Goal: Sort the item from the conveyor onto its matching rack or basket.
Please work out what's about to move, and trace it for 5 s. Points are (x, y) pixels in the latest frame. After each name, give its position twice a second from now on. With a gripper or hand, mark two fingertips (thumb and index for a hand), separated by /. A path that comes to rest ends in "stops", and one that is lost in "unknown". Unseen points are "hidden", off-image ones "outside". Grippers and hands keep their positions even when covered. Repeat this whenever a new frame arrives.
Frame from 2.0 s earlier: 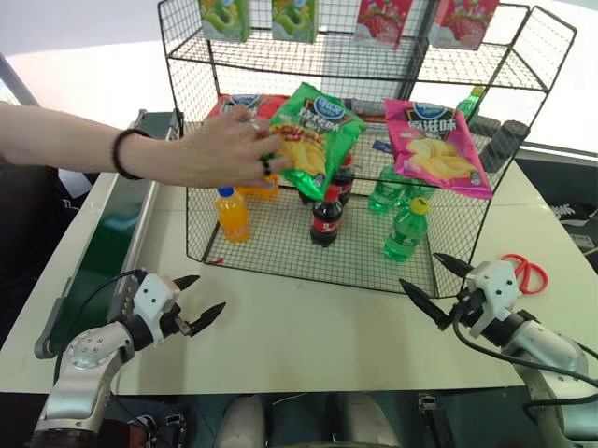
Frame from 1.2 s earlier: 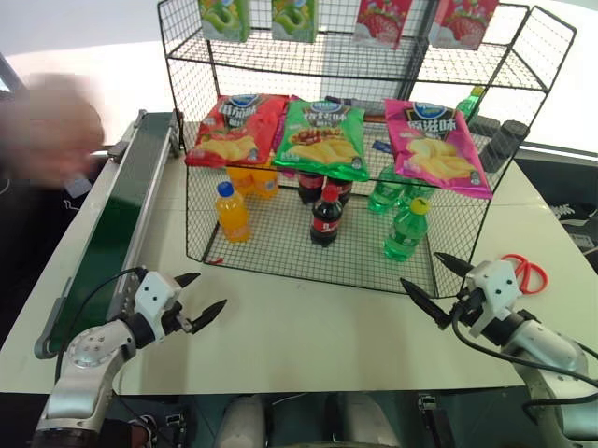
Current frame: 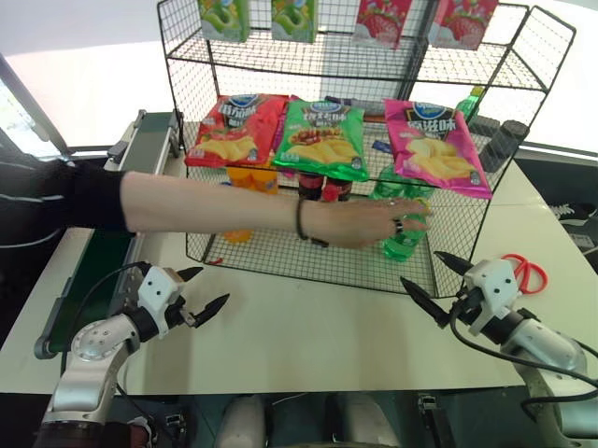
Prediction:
green soda bottle with yellow cap: (406, 231) (348, 246) (268, 244) (217, 188) (166, 133) (135, 104) (126, 119) (117, 138) (107, 157) (97, 178) (84, 201)
left gripper: (204, 268)/(230, 294) (204, 266)/(230, 292) (205, 265)/(231, 291) (162, 253)/(194, 268) (119, 241)/(157, 245) (87, 236)/(130, 233) (80, 237)/(124, 232) (77, 237)/(122, 231) (74, 241)/(119, 233) (72, 243)/(117, 236) (71, 245)/(116, 237)
right gripper: (434, 251)/(400, 276) (434, 251)/(400, 276) (433, 250)/(399, 275) (407, 248)/(376, 276) (382, 245)/(354, 276) (345, 244)/(320, 282) (310, 255)/(291, 301) (303, 257)/(284, 304) stops
human hand: (407, 199)/(431, 208) (332, 218)/(354, 215) (231, 215)/(254, 203) (185, 148)/(206, 139) (139, 82)/(158, 75) (41, 74)/(50, 70) (35, 240)/(31, 253) (46, 272)/(38, 287) stops

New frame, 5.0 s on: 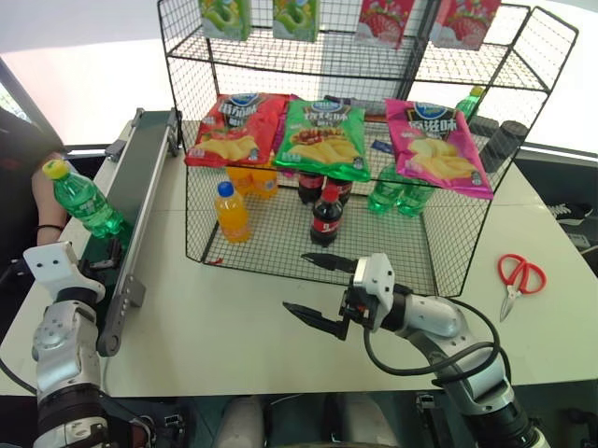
green soda bottle with yellow cap: (84, 201) (68, 231) (75, 232) (195, 223) (287, 252) (311, 262) (313, 264) (354, 235) (399, 232) (406, 228) (405, 231)
left gripper: (71, 245)/(116, 237) (69, 242)/(111, 232) (75, 240)/(113, 229) (187, 234)/(230, 241) (278, 248)/(306, 278) (305, 255)/(330, 291) (308, 251)/(327, 297) (289, 259)/(304, 298) (281, 251)/(300, 288) (285, 250)/(304, 287) (279, 246)/(298, 285)
right gripper: (300, 256)/(282, 302) (300, 256)/(282, 302) (300, 256)/(282, 302) (310, 243)/(291, 288) (307, 241)/(287, 283) (309, 241)/(289, 284) (312, 245)/(292, 278) (363, 222)/(333, 242) (414, 227)/(379, 228) (422, 222)/(387, 221) (431, 229)/(388, 233)
human hand: (47, 270)/(40, 284) (47, 270)/(40, 284) (48, 264)/(40, 279) (40, 267)/(25, 285) (75, 145)/(72, 166) (106, 147)/(107, 161) (102, 146)/(104, 159) (39, 264)/(29, 282) (50, 252)/(39, 271) stops

